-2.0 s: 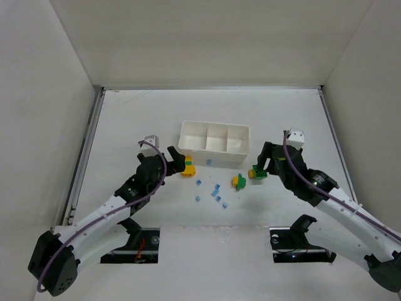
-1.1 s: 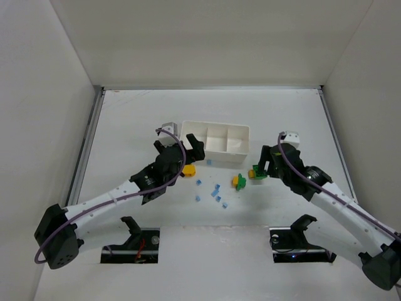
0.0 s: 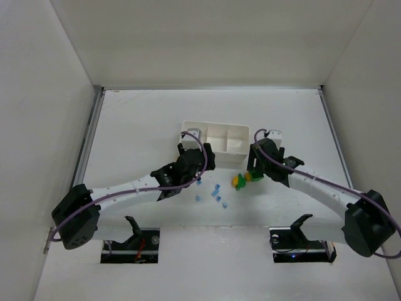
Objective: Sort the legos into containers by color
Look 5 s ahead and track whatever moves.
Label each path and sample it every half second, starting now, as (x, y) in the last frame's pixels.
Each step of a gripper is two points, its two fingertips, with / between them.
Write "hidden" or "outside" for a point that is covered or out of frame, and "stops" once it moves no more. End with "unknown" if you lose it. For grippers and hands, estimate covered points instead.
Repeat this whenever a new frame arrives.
green square brick: (257, 175) hidden hidden hidden hidden hidden hidden hidden hidden hidden (220, 140)
green rectangular plate: (254, 175) (253, 176) hidden hidden (237, 149) (232, 149) (231, 148) (232, 148) (223, 146) (198, 136) (196, 139)
yellow stepped brick: (248, 177) (247, 175) (247, 171) (244, 161) (231, 151) (225, 150) (224, 150) (225, 150) (216, 148) (193, 140) (191, 143)
robot's left gripper: (199, 153)/(213, 154) (200, 154)/(215, 154) (200, 156)/(215, 156) (211, 154)/(222, 155) (218, 149)/(229, 147) (219, 146)/(227, 143) (223, 146)/(226, 145) (223, 145)/(226, 144) (216, 145)/(219, 144) (188, 135)/(191, 133) (186, 139)/(189, 138)
robot's right gripper: (252, 163)/(269, 165) (248, 172)/(266, 174) (248, 172)/(259, 173) (246, 161)/(257, 162) (234, 149)/(242, 150) (228, 149)/(235, 151) (227, 148)/(234, 150) (231, 147)/(236, 149) (233, 140)/(238, 143) (222, 136)/(230, 138) (215, 129)/(225, 132)

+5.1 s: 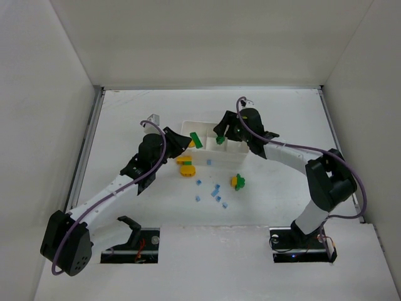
green square brick: (220, 140) (214, 147) hidden hidden hidden (214, 147) stops
green rectangular plate: (196, 140) (199, 144) (203, 147) (205, 146) (207, 144) (213, 137) (217, 135) (215, 142) stops
yellow stepped brick: (190, 144) (194, 146) (198, 149) (199, 148) (199, 147) (200, 145) (197, 141) (195, 136) (194, 136) hidden (194, 145)
robot's left gripper: (187, 140)/(190, 138) (191, 144)/(194, 142) (196, 146)/(198, 144) (196, 145)/(199, 144) (198, 144)/(200, 142) (195, 142)/(197, 140) (192, 138)/(194, 136) (190, 131)/(193, 129) (186, 132)/(195, 128) (193, 137)/(199, 136) (195, 168)/(200, 168)
robot's right gripper: (215, 129)/(226, 132) (210, 136)/(219, 136) (204, 146)/(211, 146) (204, 150)/(207, 149) (207, 147)/(211, 147) (213, 140)/(216, 141) (216, 133)/(224, 135) (226, 139)/(229, 140) (232, 166)/(247, 166) (232, 188)/(237, 187) (222, 204)/(228, 202)

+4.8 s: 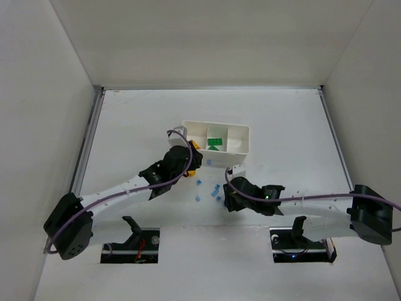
small light blue brick: (197, 199) (197, 199) hidden hidden hidden hidden hidden hidden (241, 150) stops
robot's left gripper: (197, 155)/(201, 155) (192, 180)/(201, 181) (193, 190)/(204, 192) (194, 196)/(204, 198) (195, 196)/(204, 198) (195, 196)/(203, 198) (197, 194)/(201, 194) (219, 148)/(222, 148) (237, 140)/(242, 140) (230, 141)/(238, 142) (203, 171)/(210, 172)
robot's right gripper: (225, 203)/(231, 201) (223, 206)/(227, 204) (224, 190)/(225, 190) (231, 142)/(232, 142) (232, 140)/(238, 141) (234, 137)/(240, 138) (239, 147)/(246, 147) (249, 160)/(254, 161) (252, 161)/(256, 162) (253, 167)/(253, 167) (229, 182)/(233, 182)

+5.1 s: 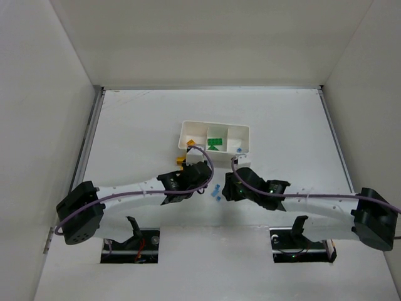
small light blue brick: (218, 199) hidden hidden hidden hidden hidden (229, 145) (229, 145) hidden hidden hidden
robot's left gripper: (198, 175)/(205, 176) (192, 177)/(201, 178) (192, 178)/(202, 179) (194, 179)/(204, 180) (196, 180)/(203, 181) (197, 180)/(203, 181) (198, 179)/(203, 180) (206, 167)/(211, 167) (224, 148)/(228, 148) (236, 136)/(240, 136) (233, 136)/(244, 137)
robot's right gripper: (223, 191)/(229, 190) (213, 198)/(221, 195) (216, 198)/(221, 197) (218, 191)/(221, 190) (237, 147)/(240, 147) (234, 141)/(244, 142) (239, 122)/(252, 127) (258, 119)/(268, 128) (251, 127)/(261, 135) (258, 124)/(268, 131) (261, 115)/(272, 123)

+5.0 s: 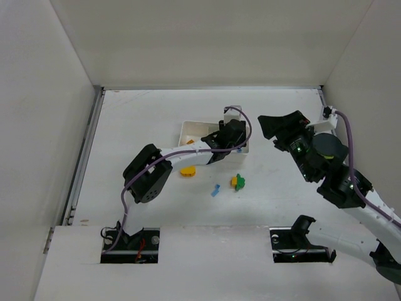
yellow square brick: (234, 181) (234, 181) (234, 181) hidden hidden (236, 172) (231, 167) (226, 167) (224, 166) (224, 166) (217, 163)
green flower-shaped piece: (240, 182) (240, 182) (240, 182) hidden hidden hidden (236, 167) (231, 169) (230, 167) (229, 167) (224, 162)
robot's left gripper: (233, 136)/(244, 137) (214, 142)/(227, 142) (199, 164)/(210, 164) (199, 167)/(209, 166) (202, 169)/(210, 168) (208, 168)/(218, 165) (216, 163)/(227, 160) (223, 162)/(230, 159) (222, 165)/(229, 161) (223, 164)/(228, 161) (216, 159)/(220, 156)
robot's right gripper: (261, 115)/(272, 123) (251, 163)/(258, 166) (234, 185)/(250, 186) (233, 182)/(245, 182) (236, 182)/(245, 182) (237, 175)/(246, 175) (233, 172)/(240, 172) (228, 172)/(235, 172) (227, 170)/(234, 170) (227, 170)/(233, 170) (221, 167)/(232, 168)

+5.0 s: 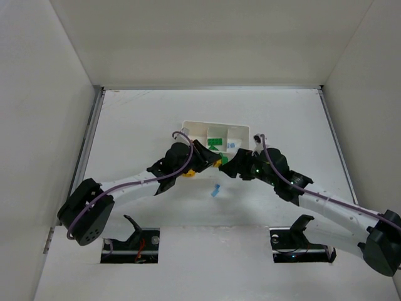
yellow square brick: (217, 162) (209, 157) (209, 158) (209, 158) (209, 158) (206, 151) (202, 140) hidden (202, 147) hidden hidden
green flower-shaped piece: (224, 162) (215, 156) (215, 156) (215, 157) (215, 157) (219, 155) (225, 153) (228, 158) (226, 158) stops
robot's left gripper: (216, 159)/(220, 156) (208, 154)/(211, 151) (208, 154)/(211, 151) (209, 155)/(211, 152) (207, 155)/(209, 151) (204, 153)/(206, 149) (198, 134)/(202, 130) (190, 137)/(197, 135) (200, 139)/(211, 136) (215, 145)/(224, 143) (221, 150)/(226, 148)
robot's right gripper: (221, 167)/(232, 168) (218, 155)/(225, 157) (215, 153)/(218, 155) (213, 154)/(215, 157) (213, 153)/(214, 155) (221, 147)/(221, 149) (226, 149)/(228, 151) (227, 156)/(231, 157) (224, 155)/(229, 155) stops

